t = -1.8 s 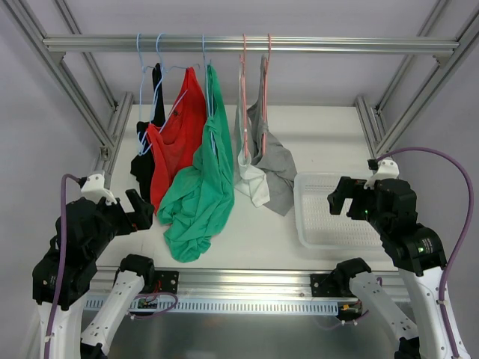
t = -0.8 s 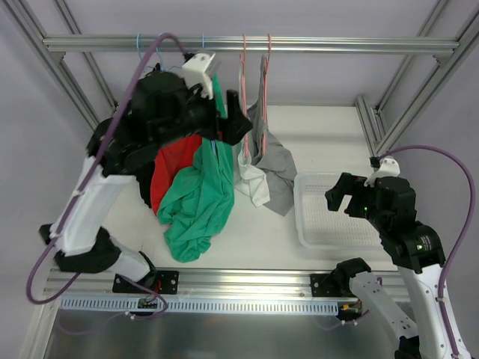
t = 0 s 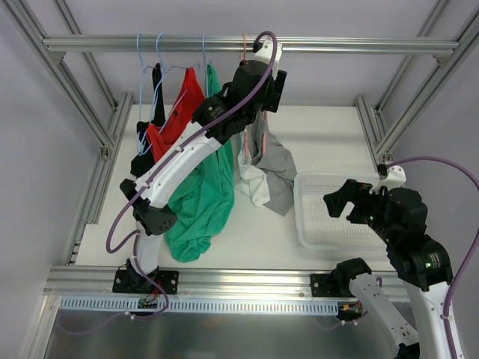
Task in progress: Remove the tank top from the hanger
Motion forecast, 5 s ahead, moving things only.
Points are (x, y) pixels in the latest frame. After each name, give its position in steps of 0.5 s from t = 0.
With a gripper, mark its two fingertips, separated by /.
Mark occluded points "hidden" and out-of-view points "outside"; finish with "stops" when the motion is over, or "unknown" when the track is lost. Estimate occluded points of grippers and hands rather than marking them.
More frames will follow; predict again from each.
grey tank top: (271, 156) (271, 154) (270, 149) (264, 159) (254, 187) (250, 196) (251, 195) (254, 205) (256, 226) (255, 233) (255, 233)
white tank top: (248, 159) (247, 159) (246, 157) (247, 156) (244, 146) (241, 143) (241, 147) (243, 151) (242, 158) stops
pink hanger: (266, 97) (262, 96) (262, 88) (249, 119) (234, 175) (228, 194) (225, 184) (249, 153) (273, 102) (264, 118) (266, 103)
robot's left gripper: (255, 86)/(274, 92) (263, 94)/(264, 94) (264, 84)/(264, 85) (251, 114)/(251, 114) (233, 189)/(233, 189) (228, 199)/(228, 199) (219, 203)/(219, 204) (237, 180)/(237, 181) (269, 121)/(270, 122) (254, 147)/(255, 147) (283, 95)/(283, 95)
robot's right gripper: (326, 196)/(353, 199) (324, 196)/(351, 198) (322, 195)/(348, 198) (312, 196)/(336, 193) (280, 174)/(298, 163) (267, 163)/(267, 163) (315, 127)/(315, 127) (307, 138)/(307, 138) (286, 206)/(286, 206) (278, 208)/(299, 201) (282, 204)/(304, 197)

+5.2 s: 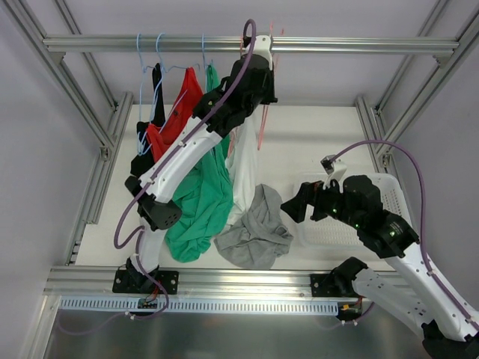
grey tank top: (255, 233) (255, 233) (255, 233) (255, 233) (271, 230) (326, 203) (349, 223) stops
white tank top: (242, 161) (242, 161) (237, 159) (240, 156) (239, 156) (242, 156) (242, 156) (242, 156) (244, 155) (243, 150) (236, 168)
pink hanger: (269, 85) (271, 93) (272, 96) (272, 96) (274, 96) (274, 96) (274, 96) (274, 96) (275, 95) (267, 92) (273, 95)
pink hanger: (239, 97) (239, 97) (231, 97) (233, 97) (231, 97) (232, 97) (233, 97) (233, 97) (238, 96) (231, 91) (224, 137)
robot's left gripper: (273, 86)/(274, 86) (275, 92)/(275, 92) (255, 97)/(286, 101) (196, 128)/(227, 136) (160, 158)/(188, 167) (196, 124)/(226, 138) (238, 99)/(271, 113) (224, 91)/(253, 100) (239, 105)/(239, 105) (236, 94)/(237, 94) (226, 144)/(226, 144)
robot's right gripper: (282, 205)/(303, 199) (278, 209)/(299, 202) (260, 222)/(279, 209) (250, 241)/(269, 225) (267, 217)/(268, 216) (351, 165)/(353, 164) (339, 209)/(366, 217) (338, 195)/(367, 202) (331, 194)/(358, 197) (325, 194)/(351, 196) (311, 193)/(332, 188)

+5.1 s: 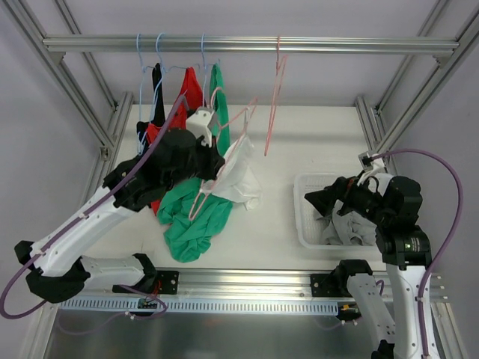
white tank top: (234, 174) (228, 199) (234, 209) (243, 207) (249, 221) (248, 231) (251, 234) stops
pink hanger: (222, 150) (212, 222) (224, 230) (228, 222) (250, 162) (255, 130) (214, 136) (244, 138) (254, 93) (257, 91) (256, 96)
robot's left gripper: (224, 160)/(225, 160) (212, 235)/(212, 235) (227, 244)/(227, 244) (228, 242)/(228, 242) (244, 190)/(244, 191) (283, 143)/(283, 143) (224, 155)/(224, 156) (252, 153)/(252, 153) (262, 97)/(262, 97) (264, 100)/(265, 100) (249, 103)/(273, 106)
robot's right gripper: (306, 194)/(325, 188) (272, 217)/(282, 205) (262, 206)/(265, 203) (293, 182)/(293, 182) (301, 165)/(301, 165) (274, 205)/(274, 205) (260, 215)/(278, 203) (265, 212)/(284, 200) (269, 212)/(288, 200) (268, 217)/(287, 205) (254, 227)/(272, 216)

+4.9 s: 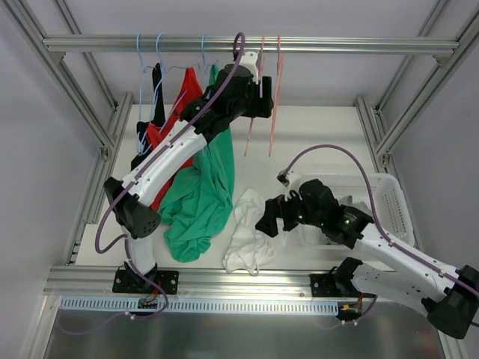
white tank top: (251, 234) (251, 234) (248, 234) (277, 228) (328, 219) stops
green tank top: (201, 185) (201, 185) (201, 185) (201, 185) (201, 185) (201, 185) (201, 185) (202, 184) (201, 182) (201, 197) (202, 203)
blue hanger: (208, 97) (208, 97) (208, 97) (208, 97) (208, 97) (208, 97) (208, 97) (207, 97) (201, 104) (190, 158) (198, 209)
robot's left gripper: (253, 102)/(273, 104) (208, 120)/(237, 124) (162, 137)/(192, 144) (154, 160)/(183, 169) (154, 145)/(185, 151) (173, 109)/(208, 114) (201, 97)/(214, 99) (211, 86)/(211, 86) (204, 101)/(205, 101) (189, 164)/(190, 164) (201, 232)/(201, 232)
robot's right gripper: (256, 226)/(274, 215) (243, 238)/(262, 224) (251, 236)/(251, 236) (285, 196)/(285, 196) (334, 206)/(334, 206) (326, 196)/(353, 203) (319, 194)/(344, 195) (313, 197)/(338, 197) (305, 199)/(327, 194) (289, 204)/(303, 195) (256, 222)/(268, 210)

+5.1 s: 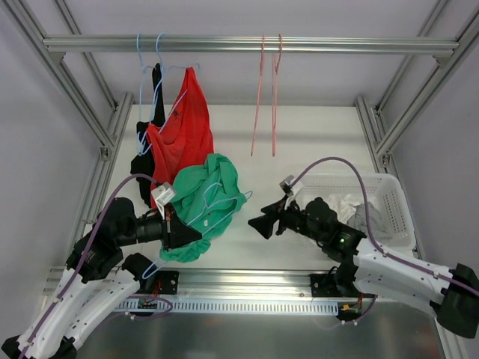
green tank top: (202, 205) (202, 205) (208, 203) (218, 201) (218, 219) (213, 228) stops
blue hanger: (201, 224) (201, 225) (212, 211) (232, 189) (247, 129) (204, 120) (212, 133) (239, 117) (249, 95) (250, 95) (254, 95)
robot's left gripper: (202, 234)/(202, 234) (205, 236)/(205, 236) (205, 236)/(205, 236) (225, 207)/(225, 207) (251, 155)/(251, 155) (216, 146)/(216, 147) (224, 156)/(225, 156) (251, 90)/(251, 90) (259, 98)/(259, 98) (188, 125)/(217, 122) (134, 163)/(165, 163)
robot's right gripper: (249, 221)/(261, 209) (239, 202)/(243, 199) (268, 178)/(269, 178) (290, 165)/(290, 165) (281, 186)/(281, 186) (248, 222)/(264, 213) (262, 212)/(283, 200) (272, 212)/(293, 201) (269, 216)/(290, 205) (237, 237)/(255, 221) (204, 238)/(220, 222)

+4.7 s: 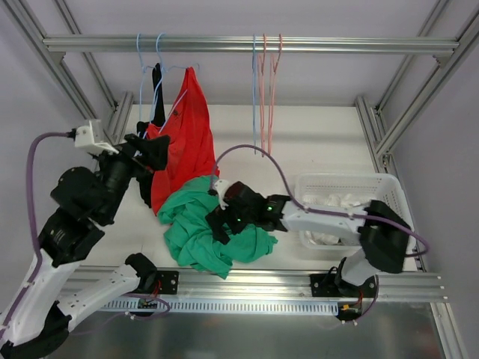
green tank top: (214, 228) (216, 229) (239, 216) (255, 215) (259, 234) (257, 242) (256, 242) (254, 234) (326, 191) (346, 200) (340, 215)
red tank top: (183, 148) (184, 150) (200, 151) (210, 155) (208, 162) (206, 163) (206, 164) (207, 166) (215, 177) (217, 180) (217, 180)
robot's left gripper: (141, 139)/(170, 135) (129, 181)/(160, 182) (127, 189)/(157, 189) (126, 190)/(156, 189) (124, 190)/(154, 190) (124, 190)/(154, 190) (124, 190)/(154, 190) (124, 190)/(154, 190) (119, 192)/(149, 190) stops
robot's right gripper: (215, 237)/(231, 218) (214, 231)/(214, 230) (235, 207)/(236, 207) (270, 192)/(271, 191) (259, 241)/(262, 239) (242, 250)/(253, 242) (245, 261)/(265, 245) (258, 242)/(259, 242) (359, 161)/(360, 161) (360, 173)/(361, 173) (342, 207)/(343, 207)

